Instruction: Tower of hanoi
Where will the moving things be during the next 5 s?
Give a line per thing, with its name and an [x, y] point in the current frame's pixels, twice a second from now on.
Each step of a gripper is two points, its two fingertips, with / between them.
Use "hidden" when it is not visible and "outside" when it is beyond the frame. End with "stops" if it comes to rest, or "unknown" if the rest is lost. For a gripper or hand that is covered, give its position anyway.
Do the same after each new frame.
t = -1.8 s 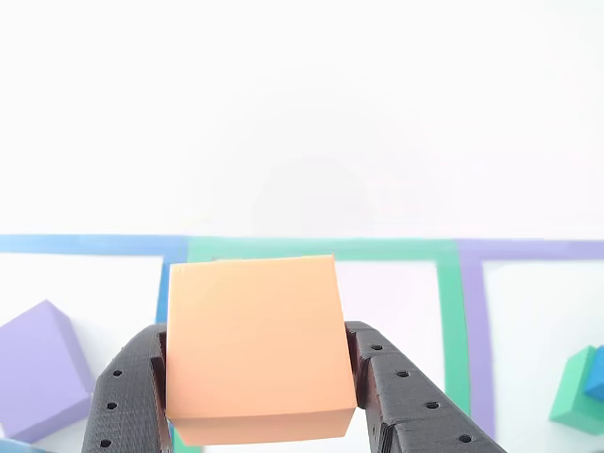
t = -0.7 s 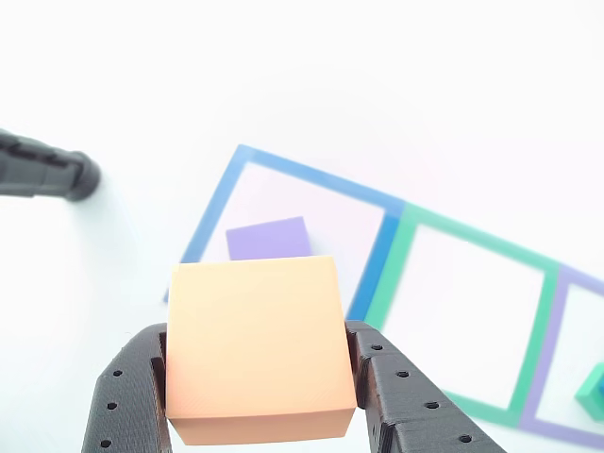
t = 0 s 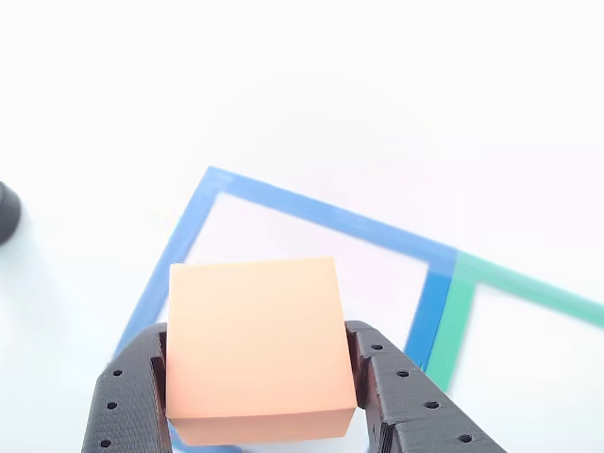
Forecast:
orange cube: [260, 348] [260, 348] [260, 348] [260, 348] [260, 348] [259, 356] [259, 365] [235, 351] [175, 303] [98, 281] [22, 284]
blue cube: hidden hidden hidden hidden hidden hidden hidden hidden [593, 354] [506, 283] [378, 193]
green cube: hidden hidden hidden hidden hidden hidden hidden hidden [573, 362] [492, 295] [374, 207]
black robot gripper: [160, 328]/[351, 326] [160, 328]/[351, 326] [160, 328]/[351, 326] [160, 328]/[351, 326] [160, 328]/[351, 326] [147, 330]/[350, 326] [131, 331]/[348, 326] [158, 332]/[346, 326] [252, 331]/[346, 326] [293, 330]/[346, 326] [297, 330]/[346, 326]

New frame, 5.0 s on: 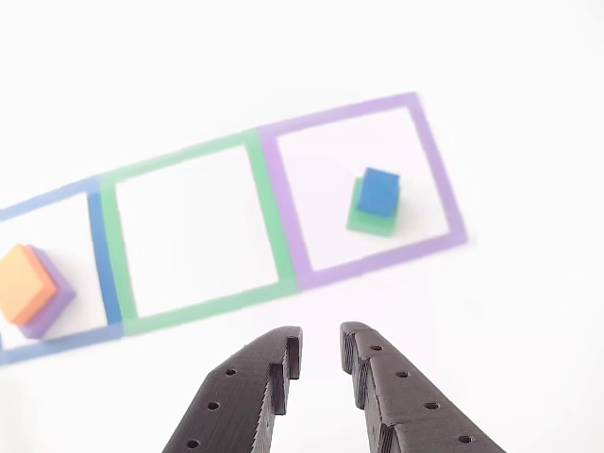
blue cube: [378, 193] [326, 232] [276, 285] [223, 345] [218, 354] [240, 347] [266, 338] [292, 328] [294, 321] stops
green cube: [374, 207] [326, 250] [280, 307] [235, 375] [232, 390] [251, 386] [274, 380] [297, 374] [312, 371] [353, 376] [414, 339]
black robot gripper: [297, 330]/[346, 326] [193, 332]/[346, 326] [87, 337]/[346, 326] [33, 349]/[346, 326] [46, 346]/[346, 326] [99, 339]/[346, 326] [160, 333]/[346, 326] [220, 327]/[346, 326] [240, 327]/[349, 326] stops

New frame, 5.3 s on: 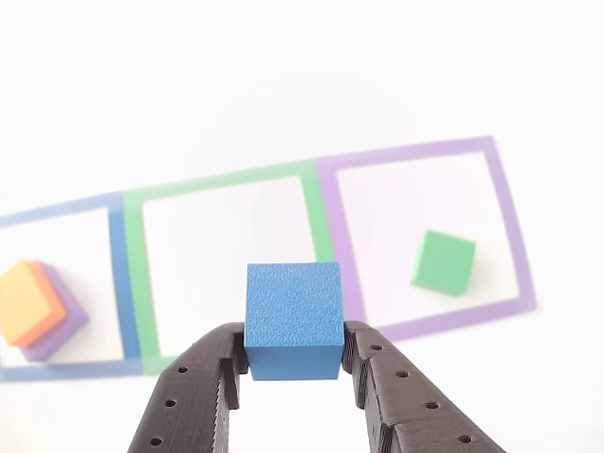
orange cube: [27, 303] [109, 216] [105, 231] [40, 307] [2, 336] hidden hidden hidden hidden hidden hidden
blue cube: [294, 321] [294, 321] [294, 321] [294, 321] [294, 321] [294, 321] [294, 321] [293, 325] [285, 353] [254, 342] [196, 260]
green cube: [444, 262] [482, 236] [526, 273] [573, 342] [602, 356] [602, 328] [602, 328] hidden hidden [564, 326] [450, 230]
black robot gripper: [240, 327]/[349, 326] [240, 327]/[349, 326] [240, 327]/[349, 326] [240, 327]/[349, 326] [240, 327]/[349, 326] [240, 327]/[349, 326] [240, 327]/[349, 326] [227, 327]/[348, 326] [174, 327]/[346, 326] [206, 329]/[346, 326] [292, 330]/[346, 326]

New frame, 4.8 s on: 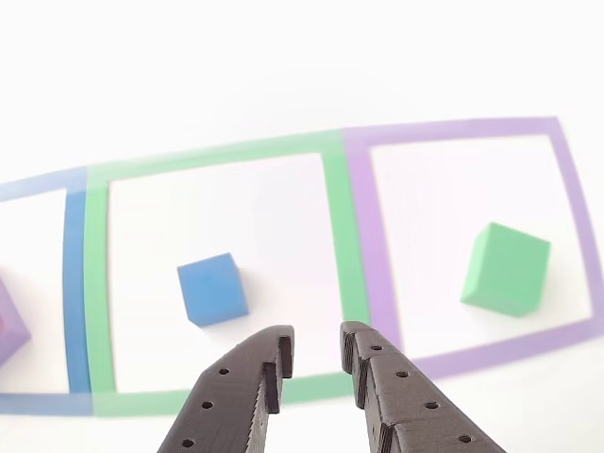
blue cube: [212, 290] [171, 216] [97, 236] [21, 329] hidden hidden hidden hidden hidden hidden hidden
green cube: [506, 269] [367, 171] [268, 154] [215, 213] [186, 291] [213, 302] [218, 323] [224, 339] [244, 340] [264, 340] [277, 341]
black robot gripper: [289, 329]/[346, 326] [296, 330]/[346, 326] [221, 328]/[346, 326] [114, 334]/[346, 326] [53, 344]/[346, 326] [43, 346]/[346, 326] [52, 344]/[346, 326] [77, 340]/[347, 326] [125, 335]/[348, 326] [172, 330]/[349, 326] [201, 327]/[349, 326]

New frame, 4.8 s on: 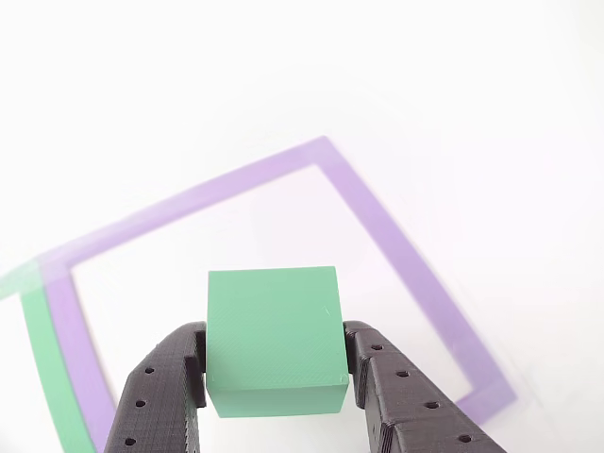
orange cube: hidden hidden [65, 291] [169, 247] [266, 259] [283, 362] [297, 409] [296, 411] [285, 404] [279, 388] [273, 378]
blue cube: hidden hidden [259, 280] [368, 284] [461, 334] hidden hidden hidden hidden hidden hidden

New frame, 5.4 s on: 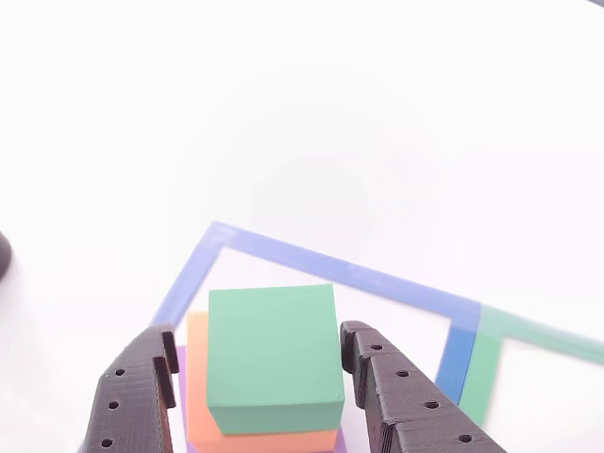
orange cube: [261, 382] [261, 408] [239, 380] [172, 259] [110, 251] [52, 274] [16, 331] [0, 394] hidden hidden hidden
blue cube: hidden hidden [485, 450] [375, 294] [306, 258] [253, 258] [236, 313] [244, 385] [249, 379] [260, 358] [267, 345]
green cube: [275, 360] [276, 389] [246, 376] [171, 251] [104, 242] [40, 267] hidden hidden hidden hidden hidden
black robot gripper: [167, 328]/[346, 326] [129, 330]/[346, 326] [166, 329]/[346, 326] [274, 330]/[346, 326] [256, 329]/[346, 326] [205, 327]/[346, 326] [144, 331]/[346, 326] [92, 336]/[346, 326] [92, 336]/[346, 326] [92, 336]/[346, 326] [107, 334]/[346, 326]

